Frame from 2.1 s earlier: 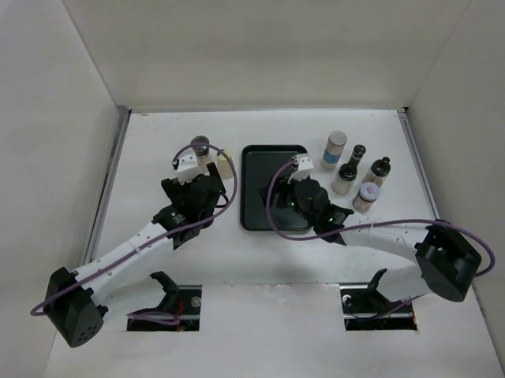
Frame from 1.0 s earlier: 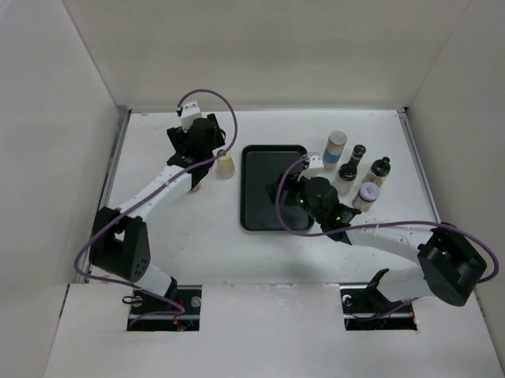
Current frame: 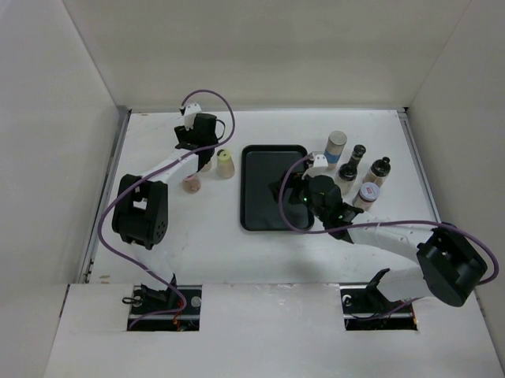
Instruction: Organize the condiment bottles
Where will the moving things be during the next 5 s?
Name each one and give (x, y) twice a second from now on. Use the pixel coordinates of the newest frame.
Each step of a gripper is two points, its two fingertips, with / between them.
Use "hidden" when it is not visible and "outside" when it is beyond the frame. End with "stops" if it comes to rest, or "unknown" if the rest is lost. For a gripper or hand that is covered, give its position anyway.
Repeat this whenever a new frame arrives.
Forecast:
dark-capped grinder bottle: (202, 154) hidden (269, 130) (275, 147) stops
yellow-capped bottle: (225, 163) (225, 163) (225, 163) (225, 163) (225, 163) (225, 163) (225, 163) (225, 163) (225, 163) (227, 164) (248, 167)
robot's left gripper: (189, 145)/(206, 140) (195, 106)/(213, 101) (260, 115)/(279, 114) (265, 132)/(283, 133) (269, 137)/(286, 138) (270, 136)/(287, 137) (266, 133)/(291, 135) (224, 137)/(247, 133) (209, 159)/(231, 153) (218, 156)/(230, 154) (245, 160)/(259, 159)
robot's right gripper: (270, 184)/(290, 182) (289, 177)/(307, 178) (310, 172)/(317, 174) (311, 172)/(320, 174) (311, 172)/(320, 174) (311, 172)/(321, 174) (311, 170)/(322, 174) (308, 175)/(311, 176) (284, 185)/(295, 179) (278, 187)/(292, 180) (300, 174)/(319, 172)

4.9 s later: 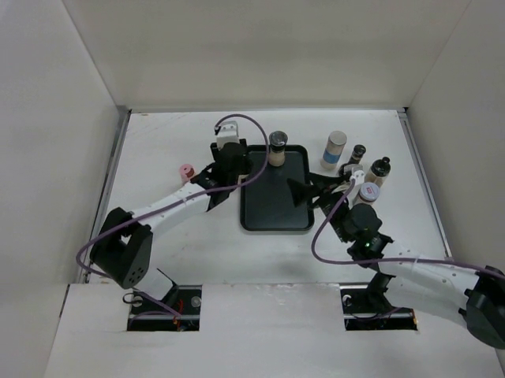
yellow-capped bottle: (238, 167) (296, 168) hidden hidden hidden (296, 152) stops
robot's left gripper: (231, 158)/(245, 156) (288, 158)/(302, 160) (292, 148)/(305, 150) (291, 145)/(308, 148) (292, 141)/(316, 145) (256, 117)/(273, 116) (175, 174)/(193, 163) (182, 176)/(193, 169) (236, 142)/(249, 138) (247, 146)/(260, 143) (245, 150)/(263, 148)
robot's right gripper: (289, 177)/(308, 173) (348, 170)/(354, 172) (345, 170)/(353, 173) (345, 170)/(353, 173) (350, 170)/(357, 173) (343, 173)/(350, 175) (312, 174)/(326, 176) stops

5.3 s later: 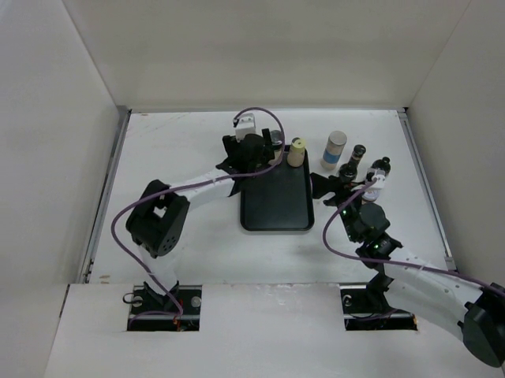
tall blue-labelled bottle: (333, 150) (333, 150) (333, 150) (333, 150) (333, 145) (311, 144) (284, 157) (273, 163) (274, 160) stops
robot's left gripper: (240, 149)/(267, 145) (208, 174)/(227, 167) (200, 199)/(218, 189) (207, 202)/(225, 192) stops
robot's right gripper: (312, 173)/(328, 175) (311, 150)/(322, 152) (328, 127)/(354, 134) (327, 137)/(350, 141) (327, 139)/(345, 141) (317, 123)/(337, 125) (271, 154)/(289, 151) (267, 157)/(285, 154) (269, 153)/(286, 150) (265, 149)/(290, 146) (335, 141)/(362, 149)

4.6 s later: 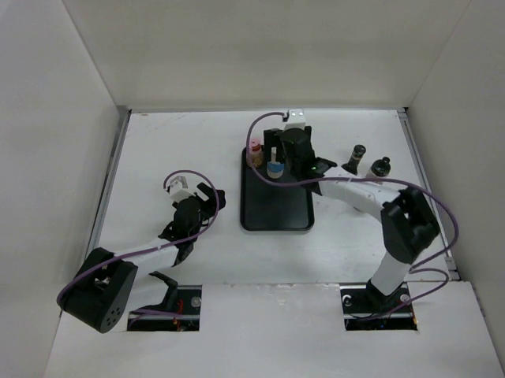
black-capped white bottle: (344, 179) (344, 179) (344, 179) (344, 179) (318, 162) (302, 161) (295, 163) stops
robot's right gripper: (268, 145)/(293, 143) (345, 150)/(371, 160) (341, 169)/(365, 177) (341, 167)/(358, 172) (321, 150)/(338, 154) (296, 156)/(313, 158) (291, 154)/(307, 156) (291, 148)/(311, 152) (331, 146)/(354, 154) (369, 159)/(393, 171) (372, 162)/(390, 171)

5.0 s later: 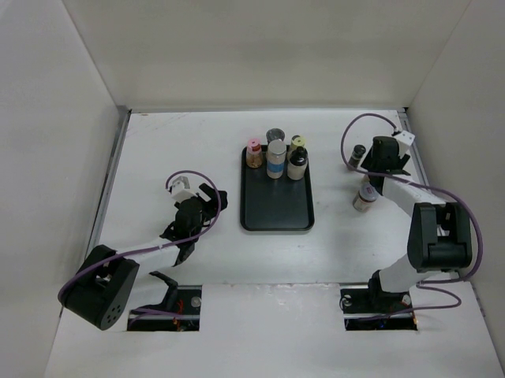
black-capped tan bottle: (376, 172) (344, 176) (313, 180) (298, 180) stops
white-lidded jar: (365, 197) (365, 197) (365, 197) (365, 197) (365, 197) (365, 197) (365, 197) hidden hidden hidden (297, 202)
robot's right gripper: (373, 162)/(389, 171) (366, 140)/(384, 149) (302, 171)/(320, 172) (293, 170)/(310, 170) (289, 168)/(313, 168) (354, 159)/(379, 171) (355, 178)/(380, 190) (363, 178)/(387, 192) (359, 189)/(376, 198) (328, 191)/(347, 196) (288, 194)/(307, 195)

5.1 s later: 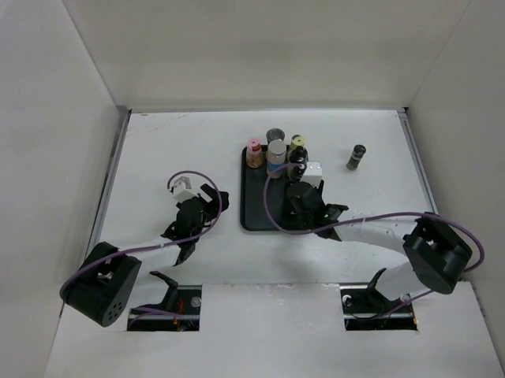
small dark spice bottle: (356, 157) (356, 157) (356, 157) (356, 157) (356, 157) (355, 159) (346, 175) (317, 204) (303, 214) stops
robot's right gripper: (287, 194)/(305, 194) (288, 191)/(307, 190) (290, 181)/(313, 183) (341, 165)/(351, 169) (353, 145)/(374, 154) (354, 146)/(365, 150) (344, 162)/(357, 166) (315, 195)/(328, 196) (297, 202)/(309, 202) (296, 203)/(308, 202) (290, 201)/(316, 200)

